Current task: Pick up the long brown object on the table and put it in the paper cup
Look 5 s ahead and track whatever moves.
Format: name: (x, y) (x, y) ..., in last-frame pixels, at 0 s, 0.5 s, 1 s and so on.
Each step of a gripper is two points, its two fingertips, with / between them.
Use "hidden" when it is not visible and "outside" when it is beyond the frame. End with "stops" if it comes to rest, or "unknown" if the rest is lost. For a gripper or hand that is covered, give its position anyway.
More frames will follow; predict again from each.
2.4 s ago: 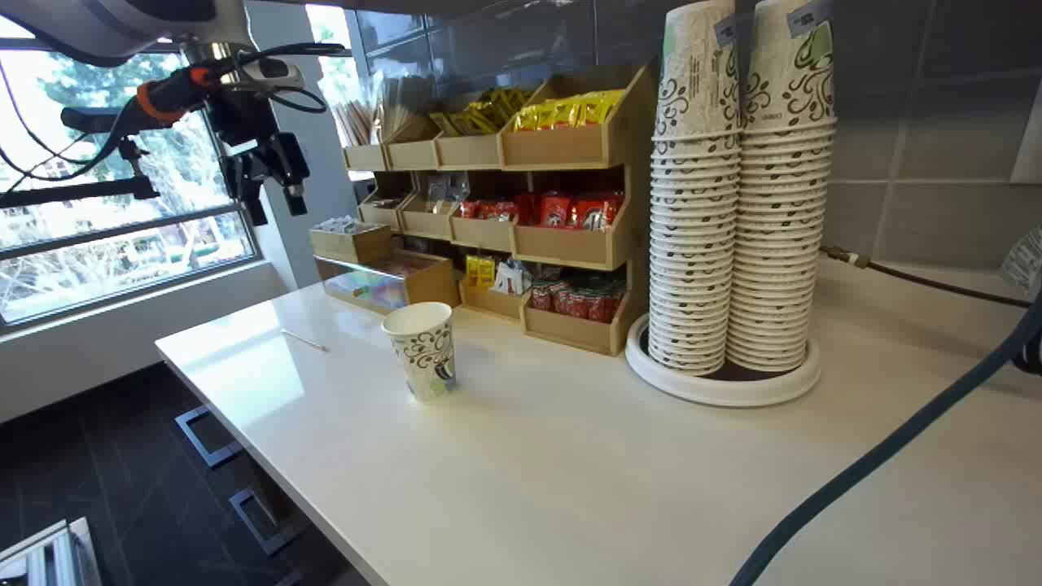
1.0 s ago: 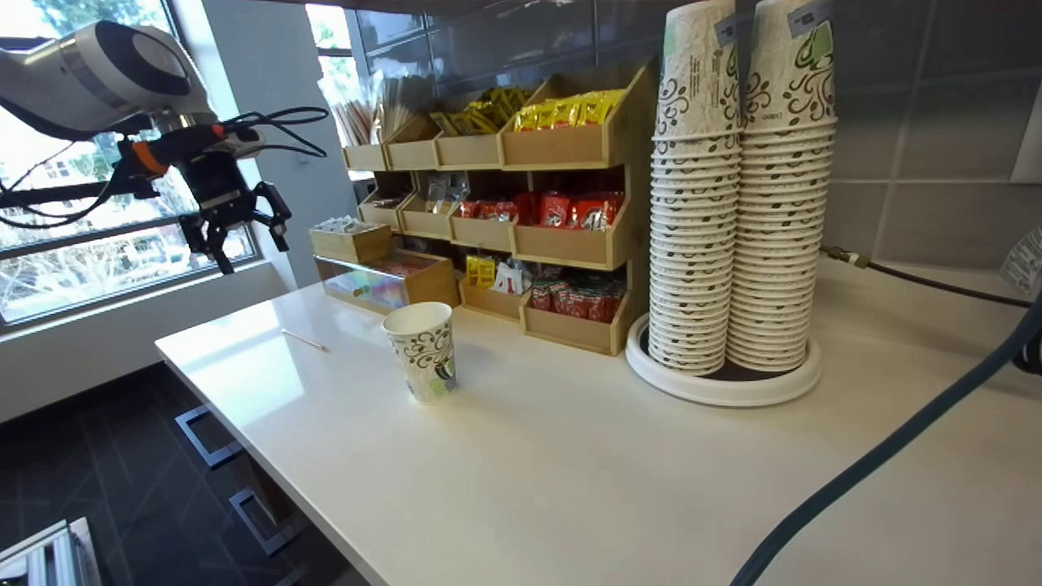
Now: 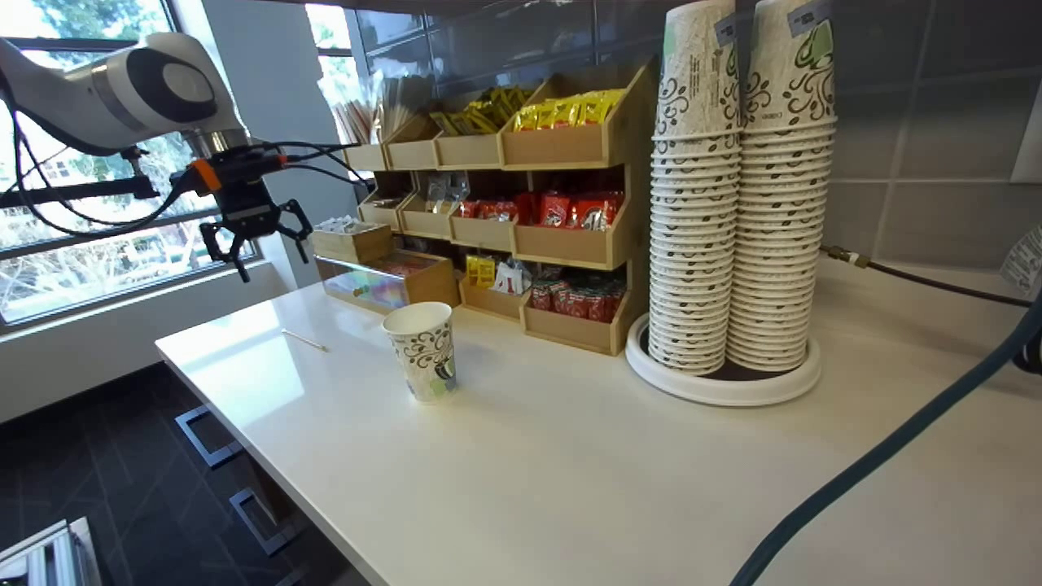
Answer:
wooden stir stick: (304, 340) (304, 340) (304, 340) (304, 340) (304, 340) (304, 340) (305, 340) (307, 339) (302, 324) (294, 305) (290, 303)
gripper: (305, 263)/(252, 280) (296, 288)/(241, 303) (296, 294)/(241, 308) (289, 312)/(236, 325) (297, 313)/(248, 327) (303, 316)/(262, 331) (296, 327)/(280, 333) (291, 329)/(290, 330) (297, 315)/(296, 315) (289, 286)/(288, 287) (287, 288)/(285, 288)

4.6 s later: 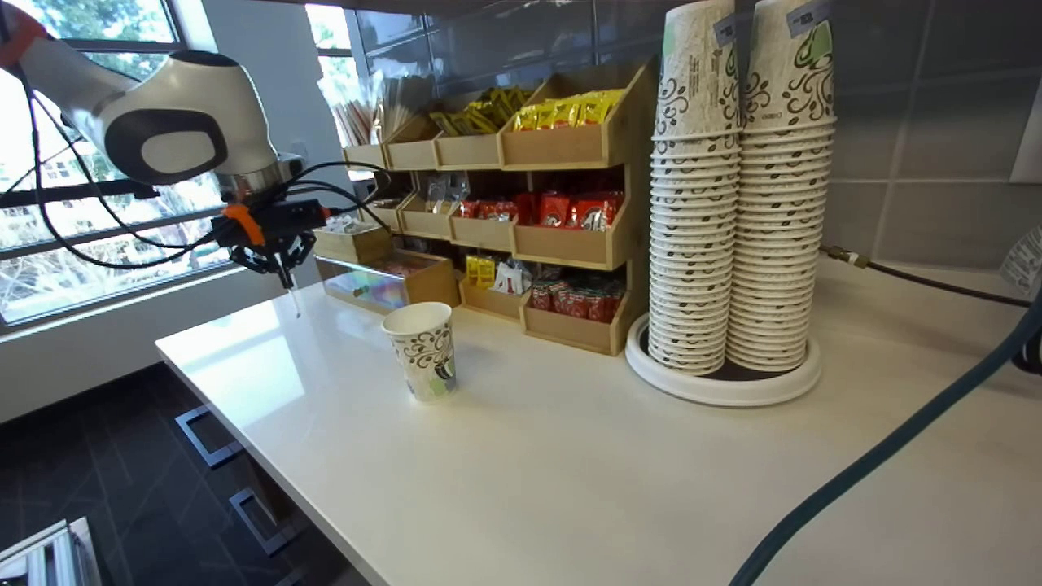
wooden stir stick: (293, 301) (293, 297) (308, 265) (316, 225) (339, 226) (361, 252) (378, 278) (396, 284) (413, 297) (425, 309) (433, 320)
gripper: (289, 286)/(288, 286) (289, 285)/(288, 285) (308, 245)/(307, 246) (316, 193)/(315, 194) (334, 182)/(333, 183) (344, 178)/(343, 178) (360, 199)/(358, 199) (379, 204)/(377, 204) (395, 213)/(394, 214) (414, 224)/(412, 224) (427, 228)/(408, 231)

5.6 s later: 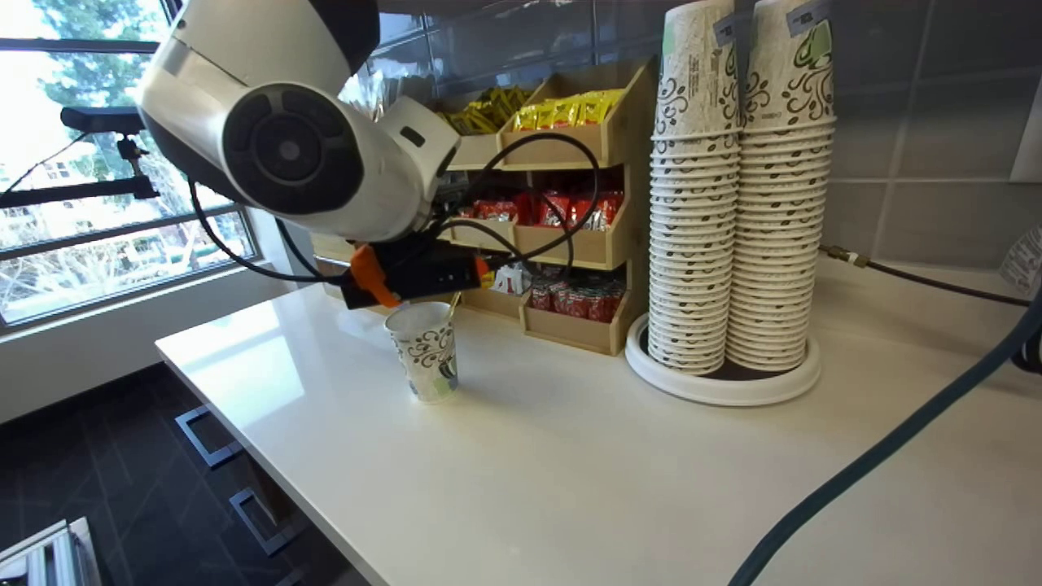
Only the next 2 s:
gripper: (450, 217)/(392, 226) (460, 229)/(395, 238) (442, 229)/(375, 235) (421, 247)/(352, 246) (403, 245)/(332, 242)

